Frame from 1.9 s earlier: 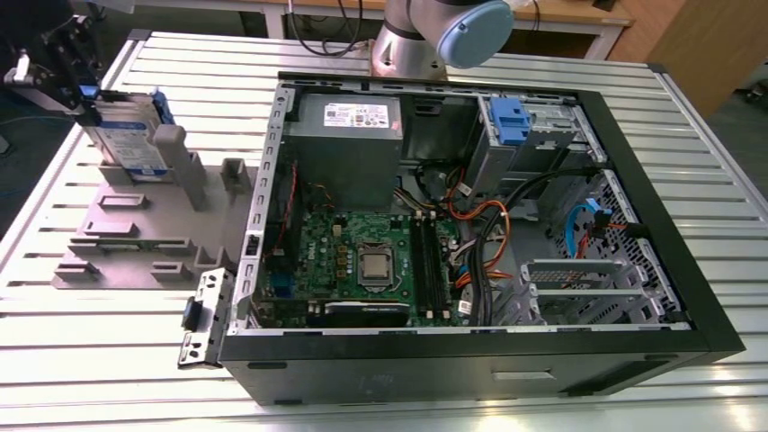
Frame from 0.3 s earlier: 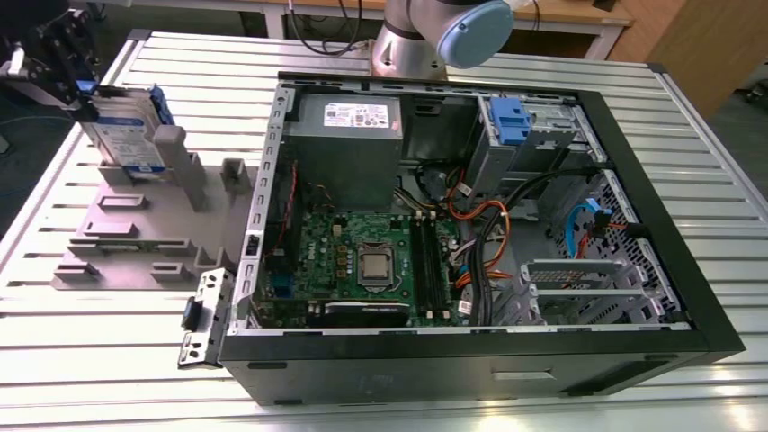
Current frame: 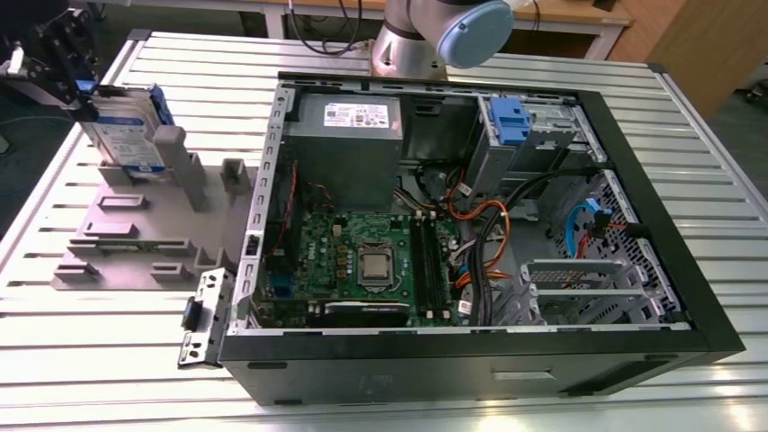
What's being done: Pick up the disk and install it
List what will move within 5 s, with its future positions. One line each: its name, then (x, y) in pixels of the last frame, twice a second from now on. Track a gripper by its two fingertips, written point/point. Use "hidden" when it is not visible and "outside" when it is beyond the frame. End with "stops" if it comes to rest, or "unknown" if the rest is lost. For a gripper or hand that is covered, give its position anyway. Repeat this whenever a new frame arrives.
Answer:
gripper: (99, 106)/(89, 120) (98, 105)/(88, 118) (97, 103)/(87, 117) (97, 103)/(87, 117) (97, 103)/(87, 117) (96, 101)/(86, 115) (95, 100)/(85, 114) (95, 100)/(85, 114) (94, 98)/(84, 112) (92, 95)/(82, 109) (90, 92)/(80, 106)

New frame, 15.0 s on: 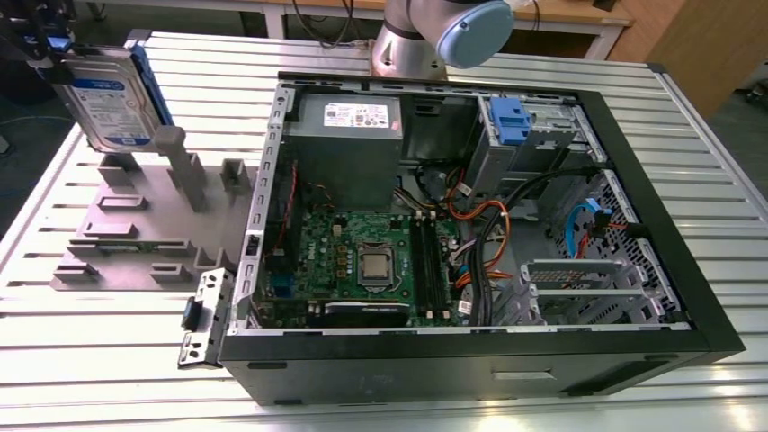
gripper: (76, 68)/(65, 82) (76, 67)/(64, 81) (75, 66)/(64, 80) (74, 65)/(63, 78) (73, 63)/(62, 77) (72, 62)/(61, 75) (71, 60)/(60, 74) (71, 59)/(59, 73) stops

